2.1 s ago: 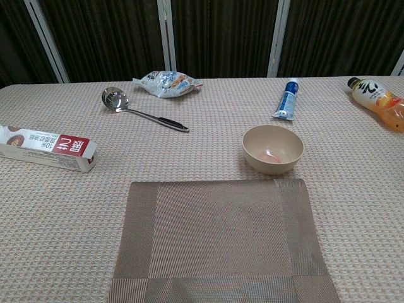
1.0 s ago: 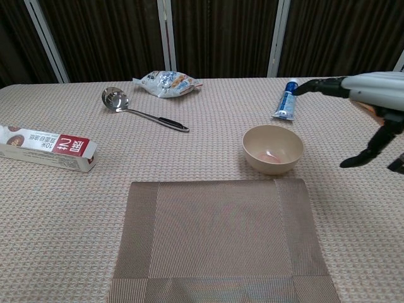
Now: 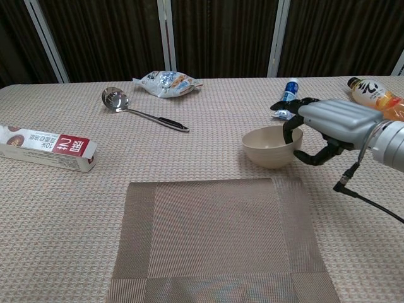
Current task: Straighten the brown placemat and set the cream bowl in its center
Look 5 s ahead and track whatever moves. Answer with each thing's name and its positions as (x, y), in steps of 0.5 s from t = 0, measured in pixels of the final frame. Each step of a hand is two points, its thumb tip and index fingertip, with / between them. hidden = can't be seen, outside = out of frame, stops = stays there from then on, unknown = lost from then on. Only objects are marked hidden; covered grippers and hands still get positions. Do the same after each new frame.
cream bowl: (272, 146) (346, 122) (393, 135) (403, 152) stops
left robot hand: outside outside outside outside (36, 222)/(93, 152) (87, 281)/(135, 247) (88, 289)/(122, 273) (79, 302)/(114, 299) (87, 302)/(120, 302) (95, 302)/(125, 302) (101, 302)/(129, 301)
right robot hand: (295, 153)/(289, 142) (367, 126)/(365, 114) outside outside outside outside outside outside outside outside outside

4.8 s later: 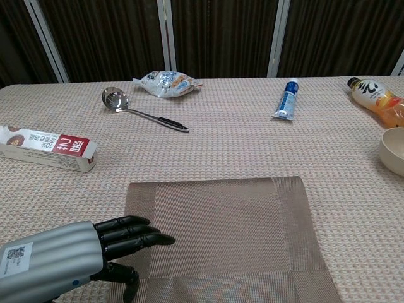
brown placemat: (220, 243) (222, 243) (224, 242) (226, 241) (225, 241) (227, 240) (227, 240) (228, 239) (227, 238) (222, 230) (199, 190)
left robot hand: (98, 302)/(127, 302) (106, 302)/(133, 300) (114, 302)/(139, 296) (116, 302)/(141, 296) (116, 296)/(139, 284) (121, 300)/(144, 287) (126, 299)/(148, 288) (132, 291)/(149, 288) (138, 270)/(145, 275) (155, 134)/(161, 132) (120, 90)/(123, 85)

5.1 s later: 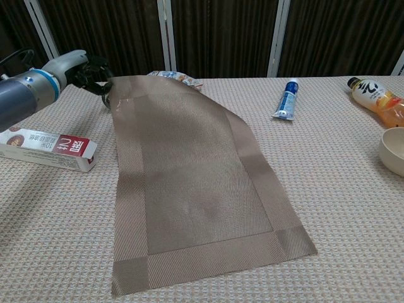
brown placemat: (194, 180) (200, 196) (200, 196) (200, 196) (200, 196) (200, 196) (198, 194) (196, 192) (196, 189) (194, 182) (191, 176)
left robot hand: (110, 86)/(112, 81) (68, 83)/(60, 23) (3, 92)/(0, 38) outside outside outside outside outside outside outside outside
right robot hand: outside outside outside (378, 230)/(306, 151) (328, 247)/(259, 181) (311, 259)/(243, 198) (302, 257)/(237, 195) (295, 252)/(234, 194) (293, 246)/(238, 190) (289, 228)/(239, 170) (287, 211)/(241, 157)

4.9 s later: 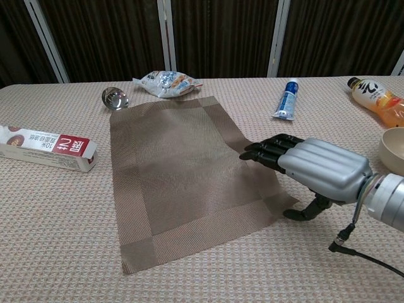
brown placemat: (191, 177) (191, 172) (186, 169) (184, 168) (199, 180) (246, 178) (271, 165) (260, 161) (254, 165) stops
left robot hand: outside outside outside outside outside outside outside outside (0, 139)/(30, 74) (45, 159)/(83, 105) (98, 174)/(131, 138)
right robot hand: (285, 213)/(241, 157) (290, 201)/(243, 157) (279, 190)/(245, 166) (279, 182)/(268, 181) (292, 170)/(294, 186) (321, 131)/(325, 140) (323, 88)/(329, 93) (345, 48)/(352, 29) outside outside outside

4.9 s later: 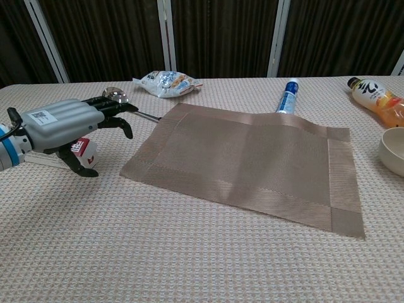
brown placemat: (254, 165) (254, 165) (256, 165) (257, 165) (258, 167) (256, 170) (248, 176) (230, 192) (210, 214) (197, 228) (191, 231)
left robot hand: (97, 175)/(131, 138) (104, 172)/(134, 140) (118, 167)/(148, 140) (127, 160)/(147, 147) (130, 159)/(139, 157) (127, 162)/(132, 162) (115, 180)/(121, 181) (94, 224)/(100, 226) (57, 254)/(63, 258) (34, 258)/(40, 261) (25, 252)/(30, 255)

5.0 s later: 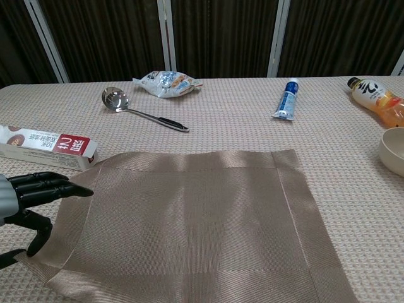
cream bowl: (403, 152) (403, 152) (403, 152) (403, 152) (403, 151) (403, 136) (397, 119) (346, 99) (222, 136) (185, 170) (186, 193)
white and red baking paper box: (43, 147) (43, 147) (43, 147) (43, 147) (43, 147) (28, 126) (20, 111) (35, 119) stops
left robot hand: (25, 252)/(30, 255) (0, 183)/(54, 116) (0, 155)/(25, 91) (4, 163)/(38, 104) (16, 173)/(47, 132) (7, 147)/(21, 109) (0, 126)/(0, 92) outside outside outside outside
right robot hand: outside outside outside outside outside outside outside (365, 131)/(373, 121) (251, 163)/(254, 152) (214, 194)/(215, 184) (234, 198)/(183, 142)

